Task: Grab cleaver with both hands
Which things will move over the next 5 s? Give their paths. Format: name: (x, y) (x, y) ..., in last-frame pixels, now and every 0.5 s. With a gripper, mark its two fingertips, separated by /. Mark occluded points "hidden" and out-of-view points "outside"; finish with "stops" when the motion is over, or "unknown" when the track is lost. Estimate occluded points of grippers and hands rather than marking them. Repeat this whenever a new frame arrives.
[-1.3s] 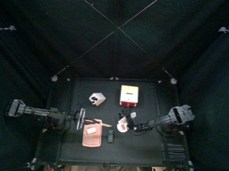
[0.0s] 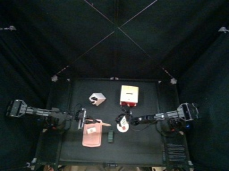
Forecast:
robot's left gripper: (95, 120)/(95, 124) (95, 120)/(95, 124) (95, 120)/(95, 124) (95, 122)/(94, 126) (95, 123)/(94, 126) (96, 122)/(94, 126) (97, 122)/(95, 126) (96, 122)/(95, 126) (95, 124)/(93, 128) (95, 124)/(94, 128) (94, 127)/(93, 131)
robot's right gripper: (114, 119)/(118, 116) (118, 109)/(123, 107) (116, 112)/(121, 109) (114, 122)/(115, 117) (112, 130)/(112, 124) (109, 132)/(109, 125) (109, 129)/(109, 124) (110, 128)/(110, 127) (110, 127)/(110, 126) (111, 126)/(111, 125) (112, 128)/(112, 127)

